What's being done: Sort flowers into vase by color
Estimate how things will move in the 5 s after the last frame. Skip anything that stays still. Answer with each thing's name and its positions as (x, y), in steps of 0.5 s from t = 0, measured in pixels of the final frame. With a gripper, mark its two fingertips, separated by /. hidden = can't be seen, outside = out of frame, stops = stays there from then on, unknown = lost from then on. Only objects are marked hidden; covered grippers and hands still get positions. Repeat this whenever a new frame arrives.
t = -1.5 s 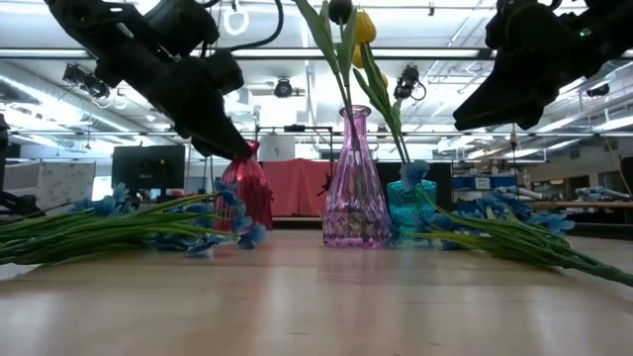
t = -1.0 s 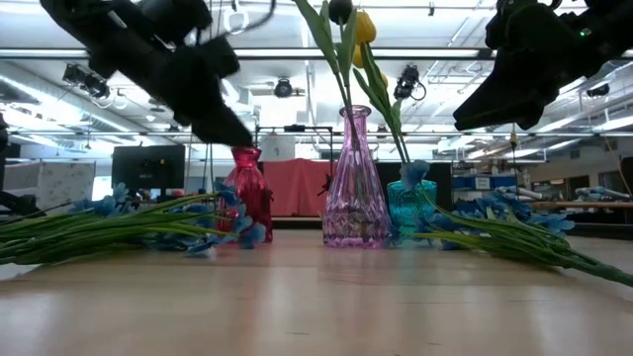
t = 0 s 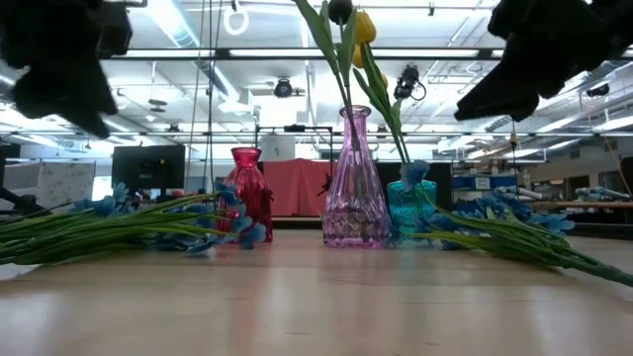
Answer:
blue flower bunch: (67, 217) (67, 217) (67, 217) (67, 217) (74, 214) (104, 172) (153, 103) (201, 67) (248, 32) (250, 24) (247, 45)
robot's left gripper: (111, 136)/(117, 114) (10, 210)/(18, 199) outside outside outside (28, 218)/(34, 219) (168, 78)/(171, 74) (205, 50)/(209, 49) (274, 2)/outside (248, 28)/(249, 23) (257, 61)/(258, 56)
robot's right gripper: (458, 107)/(456, 117) (474, 95)/(463, 103) (488, 68)/(475, 79) (490, 69)/(477, 80) (490, 68)/(477, 79) (490, 66)/(476, 77) (488, 60)/(475, 72) (478, 59)/(468, 72) (473, 59)/(464, 72) (468, 55)/(460, 67) (463, 59)/(457, 71)

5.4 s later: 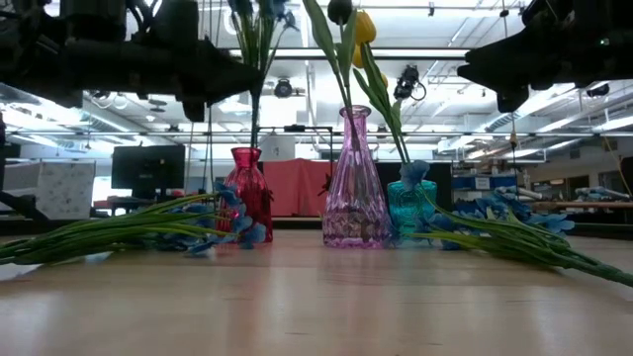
blue flower bunch: (257, 67) (267, 97) (273, 102) stops
robot's left gripper: (263, 79)/(264, 74) (269, 114)/(270, 111) (267, 129)/(269, 124) (260, 123)/(265, 116) (232, 114)/(235, 104) (201, 101)/(209, 69) (123, 153)/(155, 106) (128, 153)/(169, 134) (49, 221)/(103, 217) (20, 207)/(77, 212) (9, 246)/(89, 254)
robot's right gripper: (465, 57)/(457, 70) (466, 66)/(458, 79) (464, 70)/(457, 83) (465, 70)/(457, 82) (464, 73)/(457, 85) (464, 68)/(456, 80) (472, 54)/(460, 66) (472, 61)/(460, 68) (482, 55)/(466, 63) stops

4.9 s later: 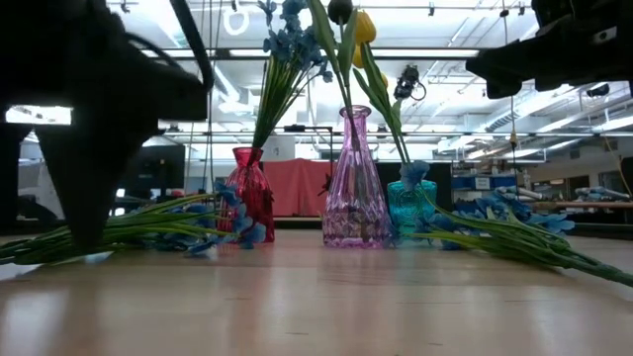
blue flower bunch: (131, 231) (132, 225) (134, 218) (147, 145) (163, 55) (169, 32) (172, 25) (175, 17) (190, 18) (208, 21) (236, 30)
robot's left gripper: (8, 231)/(92, 241) (22, 267)/(71, 271) (48, 258)/(71, 260) (103, 121)/(111, 123) (145, 58)/(149, 57) (149, 60)/(153, 59) (174, 33)/(177, 32) outside outside (215, 13)/(212, 8) (242, 36)/(240, 31)
robot's right gripper: (482, 57)/(466, 65) (482, 55)/(466, 63) (482, 55)/(466, 63) (475, 35)/(461, 46) (454, 38)/(446, 52) (439, 56)/(434, 69) (430, 75)/(431, 87) (430, 70)/(430, 82) (429, 75)/(431, 87) stops

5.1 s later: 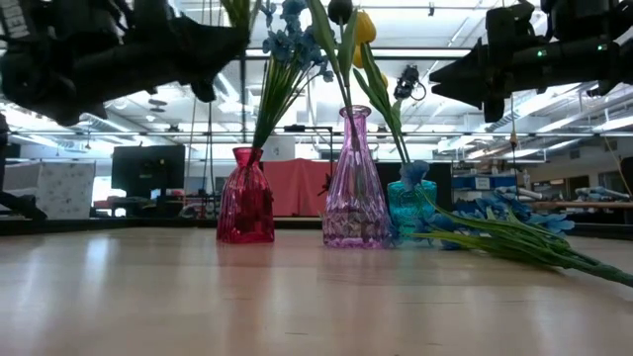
blue flower bunch: (242, 32) (257, 57) (264, 95) (265, 100) stops
robot's left gripper: (250, 38)/(249, 33) (267, 69)/(266, 64) (275, 124)/(274, 120) (273, 140)/(272, 136) (254, 152)/(250, 143) (232, 145)/(226, 134) (228, 143)/(223, 129) (227, 149)/(225, 140) (213, 129)/(215, 122) (218, 128)/(220, 122) (197, 121)/(198, 116)
robot's right gripper: (429, 78)/(432, 89) (428, 79)/(431, 90) (428, 73)/(429, 86) (428, 74)/(429, 86) (428, 76)/(429, 89) (428, 107)/(431, 118) (444, 147)/(449, 155) (445, 168)/(452, 174) (432, 189)/(440, 193) (416, 193)/(423, 197) (397, 200)/(405, 204)

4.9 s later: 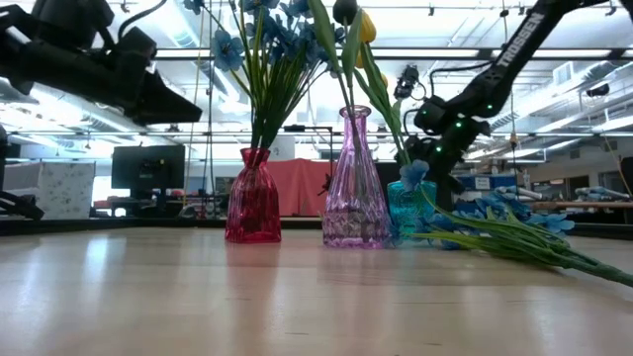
teal glass vase: (412, 207) (412, 207) (412, 207) (412, 207) (412, 207) (412, 207) (412, 207) (412, 207) (415, 206) (415, 206) (451, 207)
yellow tulips: (388, 111) (388, 111) (388, 111) (388, 111) (388, 111) (388, 111) (388, 111) (388, 111) (389, 112) (389, 113) (423, 117)
robot's right gripper: (400, 202)/(409, 206) (377, 197)/(385, 200) (348, 201)/(355, 206) (336, 201)/(343, 207) (331, 199)/(339, 207) (329, 199)/(336, 206) (330, 202)/(338, 209) (334, 206)/(343, 213) (332, 223)/(341, 229) (338, 228)/(343, 230) (341, 229)/(342, 229)

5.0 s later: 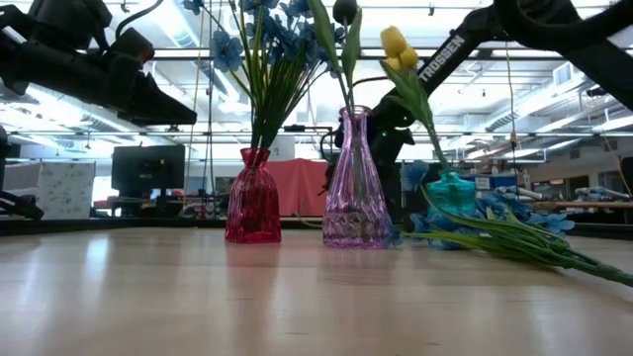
dark tulip with green leaves: (354, 226) (352, 216) (350, 205) (346, 189) (339, 147) (341, 75) (341, 32) hidden hidden (509, 38) (490, 89)
robot's left gripper: (197, 121)/(197, 117) (197, 122)/(196, 117) (197, 122)/(196, 118) (196, 122)/(196, 118) (197, 121)/(197, 117) (197, 121)/(197, 116) (198, 119)/(198, 112) (204, 90)/(198, 73) (198, 72)/(184, 47) (190, 88)/(174, 60) (162, 106)/(131, 86)
robot's right gripper: (341, 229)/(342, 229) (322, 200)/(323, 200) (319, 186)/(320, 186) (311, 163)/(312, 164) (301, 124)/(301, 125) (296, 61)/(296, 61) outside outside outside (432, 19)/(432, 20) (428, 90)/(428, 92)

